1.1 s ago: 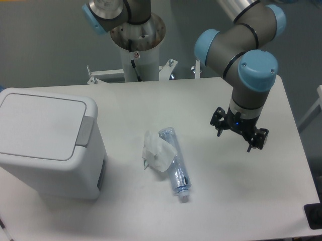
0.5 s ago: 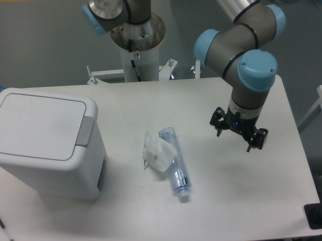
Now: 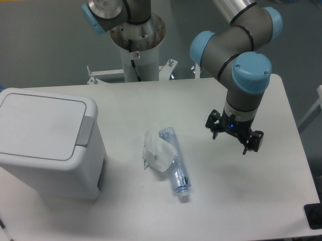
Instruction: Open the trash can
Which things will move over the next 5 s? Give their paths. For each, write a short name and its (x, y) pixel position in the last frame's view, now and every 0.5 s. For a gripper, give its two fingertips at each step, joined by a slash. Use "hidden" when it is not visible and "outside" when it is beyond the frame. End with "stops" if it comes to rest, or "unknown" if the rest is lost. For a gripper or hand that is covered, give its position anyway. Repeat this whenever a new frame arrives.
white trash can lid: (40, 126) (40, 126) (40, 126) (40, 126) (40, 126) (40, 126) (40, 126) (36, 124) (19, 113) (5, 105) (5, 107)
gripper: (244, 150)/(216, 136) (240, 154)/(211, 145) (231, 155)/(199, 149) (210, 151)/(176, 148) (181, 149)/(145, 146) (143, 142)/(104, 136) (132, 135)/(95, 130) (126, 141)/(90, 136) (125, 141)/(88, 136) (125, 141)/(88, 135) (130, 140)/(92, 134)

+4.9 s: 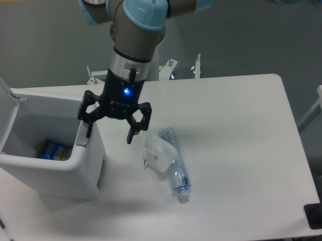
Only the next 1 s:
gripper: (126, 140)/(88, 134) (167, 143)/(129, 140) (218, 148)/(181, 144)

